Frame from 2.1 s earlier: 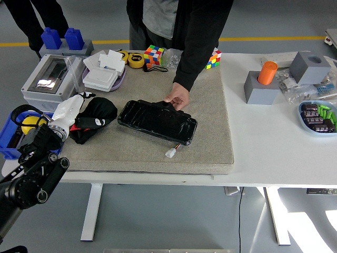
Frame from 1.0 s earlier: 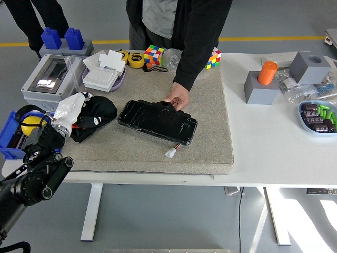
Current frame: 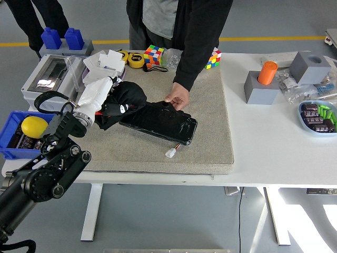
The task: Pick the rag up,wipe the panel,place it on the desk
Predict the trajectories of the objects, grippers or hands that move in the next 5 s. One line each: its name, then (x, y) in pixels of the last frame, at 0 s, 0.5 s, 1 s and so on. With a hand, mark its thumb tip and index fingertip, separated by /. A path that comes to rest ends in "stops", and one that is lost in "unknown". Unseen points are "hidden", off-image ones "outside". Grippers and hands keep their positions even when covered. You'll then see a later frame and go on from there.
black rag with red patch: (121, 104) (123, 111) (148, 121) (176, 135) (166, 126) (141, 114) (119, 107) (126, 110) (149, 118) (169, 130) (170, 131)
left white and black robot hand: (133, 107)/(125, 83) (136, 113)/(128, 90) (161, 125)/(157, 101) (189, 143)/(189, 118) (180, 132)/(179, 107) (154, 118)/(150, 95) (132, 109)/(125, 88) (139, 113)/(132, 90) (161, 124)/(158, 99) (183, 137)/(182, 112) (183, 137)/(182, 113)

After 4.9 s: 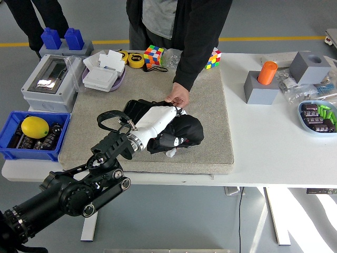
black rag with red patch: (175, 134) (146, 118) (122, 109) (117, 108) (141, 117) (170, 129) (168, 128) (142, 116) (115, 108) (94, 108) (90, 118)
left white and black robot hand: (189, 141)/(189, 116) (160, 122)/(156, 99) (135, 112)/(128, 89) (130, 111)/(122, 89) (154, 122)/(150, 98) (182, 137)/(182, 112) (181, 134)/(181, 109) (155, 120)/(151, 97) (128, 110)/(120, 89) (106, 108)/(96, 87) (104, 119)/(90, 97)

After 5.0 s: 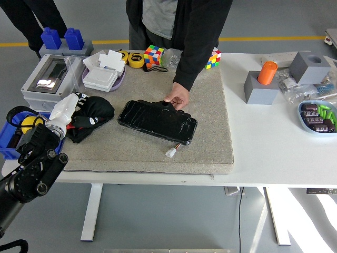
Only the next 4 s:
left white and black robot hand: (104, 119)/(90, 97) (98, 100)/(77, 74) (64, 83)/(53, 77) (47, 74)/(42, 78) (44, 75)/(39, 79) (45, 76)/(41, 81) (45, 76)/(41, 80) (43, 74)/(39, 79) (43, 74)/(38, 79)

